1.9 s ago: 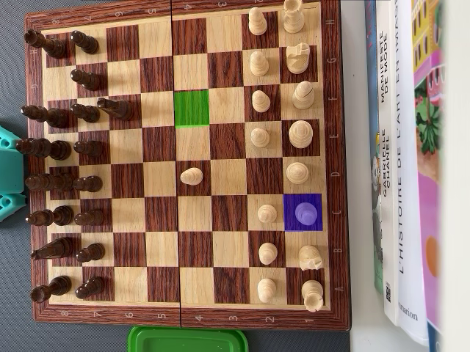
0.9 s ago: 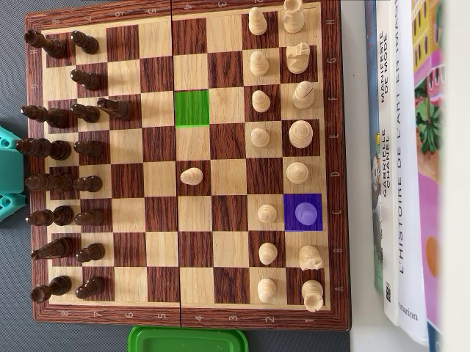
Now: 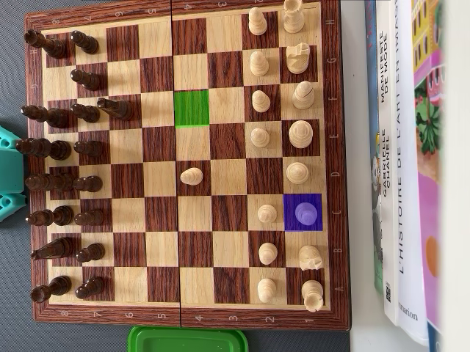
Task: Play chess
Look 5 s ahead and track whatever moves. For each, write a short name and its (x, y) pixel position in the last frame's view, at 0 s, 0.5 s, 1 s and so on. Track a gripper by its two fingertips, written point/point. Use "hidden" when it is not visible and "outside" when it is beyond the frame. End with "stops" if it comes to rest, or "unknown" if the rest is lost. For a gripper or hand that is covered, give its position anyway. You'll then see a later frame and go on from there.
gripper: outside outside outside outside outside (165, 183)/(164, 202) (180, 188)/(178, 204) (258, 198)/(256, 213) (298, 211)/(296, 224) (321, 214)/(319, 226) (328, 214)/(326, 226)

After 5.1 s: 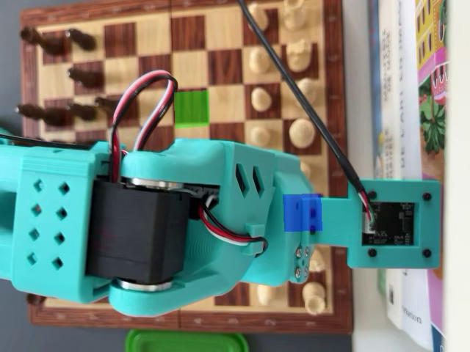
gripper: (329, 215)/(327, 227) (326, 215)/(324, 227) (329, 216)/(327, 227) (329, 216)/(327, 227) (329, 216)/(328, 221) (329, 217)/(328, 220) (310, 216)/(309, 219) (279, 210)/(278, 214) (203, 129)/(202, 133) (187, 95)/(187, 99) (194, 94)/(194, 98)

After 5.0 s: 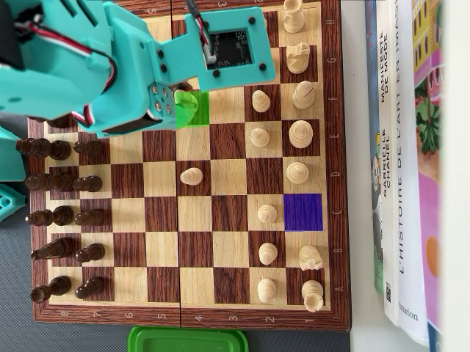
gripper: (194, 94)/(194, 98) (195, 95)/(195, 98) (199, 96)/(199, 99) (200, 95)/(201, 98) (195, 97)/(195, 100) (195, 97)/(195, 100) (196, 96)/(196, 108) (197, 92)/(198, 107) (195, 71)/(197, 88) (174, 129)/(173, 152) (179, 127)/(179, 157)

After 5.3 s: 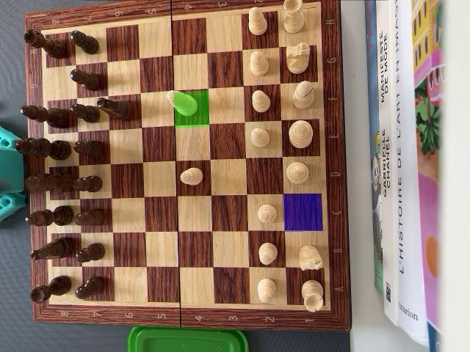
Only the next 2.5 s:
gripper: (87, 110)/(89, 148) outside outside outside outside outside

